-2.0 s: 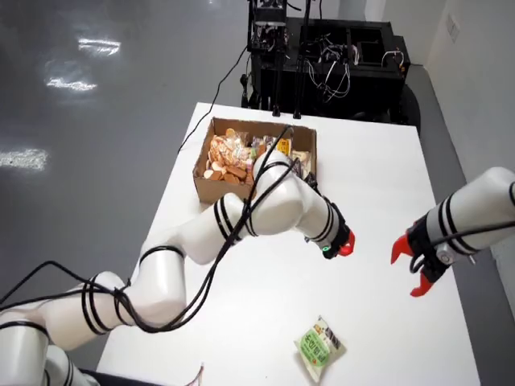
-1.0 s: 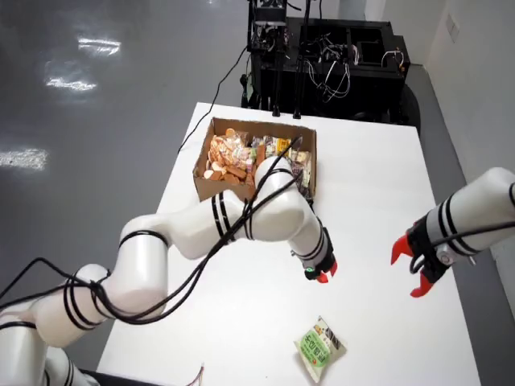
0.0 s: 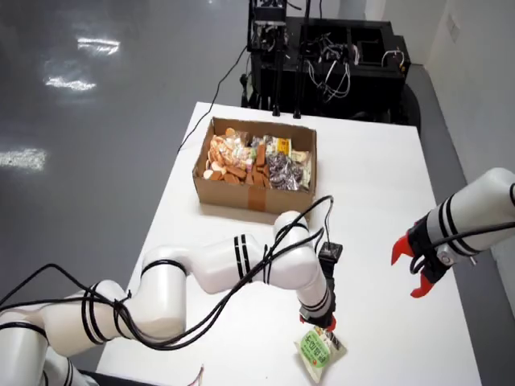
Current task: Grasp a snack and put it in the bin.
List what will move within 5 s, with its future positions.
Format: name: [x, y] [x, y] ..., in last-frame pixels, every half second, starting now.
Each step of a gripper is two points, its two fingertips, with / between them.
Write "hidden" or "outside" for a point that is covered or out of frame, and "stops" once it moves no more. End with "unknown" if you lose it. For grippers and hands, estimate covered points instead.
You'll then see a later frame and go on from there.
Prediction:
green and white snack packet: [320, 349] [320, 349] [320, 349] [320, 349] [320, 349] [319, 349] [320, 349] [321, 350] [323, 354] [336, 350] [348, 323]
left gripper: [332, 331]/[303, 323] [331, 337]/[306, 326] [330, 342]/[309, 330] [329, 348]/[309, 334] [333, 357]/[313, 341] [337, 363]/[316, 346] [336, 359]/[318, 343] [334, 361]/[319, 345] [334, 369]/[323, 354] [344, 361]/[337, 349] [353, 328]/[347, 318]

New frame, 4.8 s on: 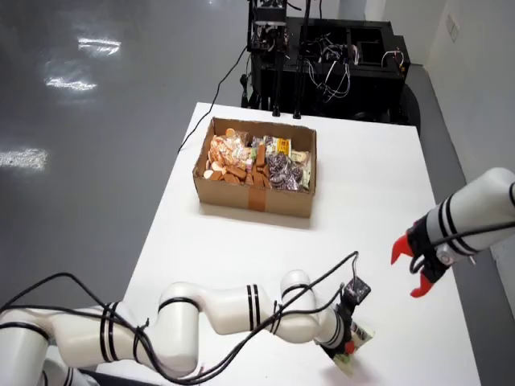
green and white snack packet: [348, 343] [347, 294] [326, 231] [305, 169] [285, 125] [274, 164] [270, 175] [270, 175] [270, 175] hidden hidden
left gripper: [353, 349]/[348, 339] [352, 296]/[347, 288] [332, 232]/[327, 224] [313, 167]/[307, 161] [291, 122]/[285, 115] [278, 115]/[268, 105] [278, 127]/[269, 118] [283, 135]/[276, 130] [290, 160]/[286, 157] [302, 202]/[300, 199] [314, 259]/[317, 256]

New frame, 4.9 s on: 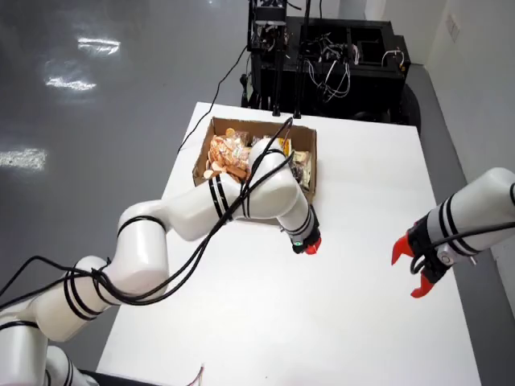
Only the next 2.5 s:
left gripper: [314, 253]/[316, 250] [316, 283]/[318, 280] [327, 291]/[329, 288] [336, 289]/[337, 286] [347, 283]/[348, 280] [352, 280]/[354, 277]

